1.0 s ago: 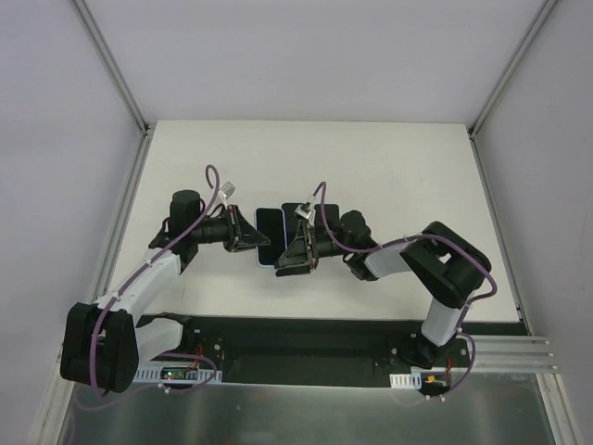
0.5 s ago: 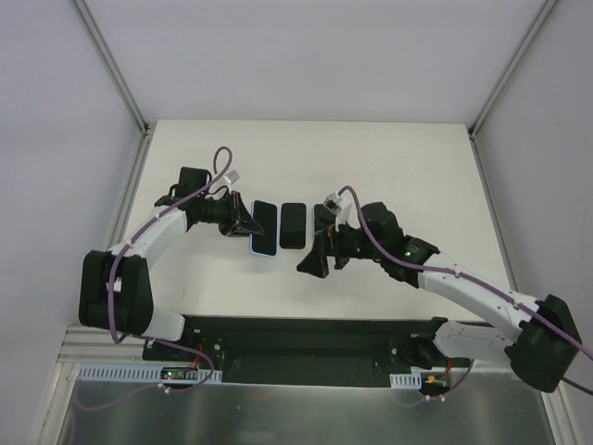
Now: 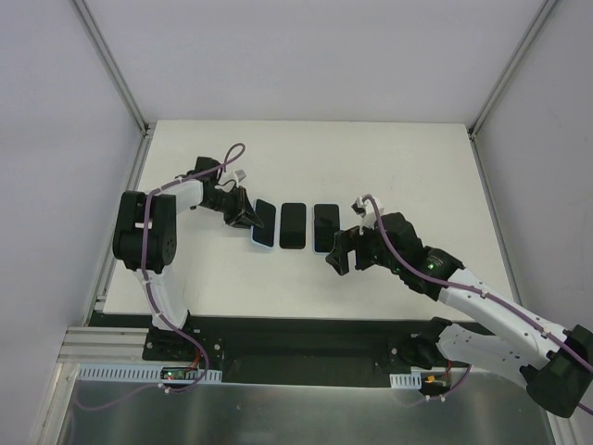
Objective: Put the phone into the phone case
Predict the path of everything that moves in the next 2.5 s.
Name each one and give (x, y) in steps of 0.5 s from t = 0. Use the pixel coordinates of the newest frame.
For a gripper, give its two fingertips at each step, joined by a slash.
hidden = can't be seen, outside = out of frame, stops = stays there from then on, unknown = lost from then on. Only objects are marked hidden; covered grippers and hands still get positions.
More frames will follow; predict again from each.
robot's left gripper: (262, 226)/(264, 224) (256, 231)/(261, 228) (235, 224)/(255, 214) (236, 211)/(260, 210) (239, 230)/(259, 236) (240, 225)/(259, 232)
robot's right gripper: (327, 258)/(353, 246) (334, 252)/(362, 242) (339, 251)/(369, 243) (340, 236)/(371, 232) (350, 238)/(381, 235) (351, 242)/(381, 239)

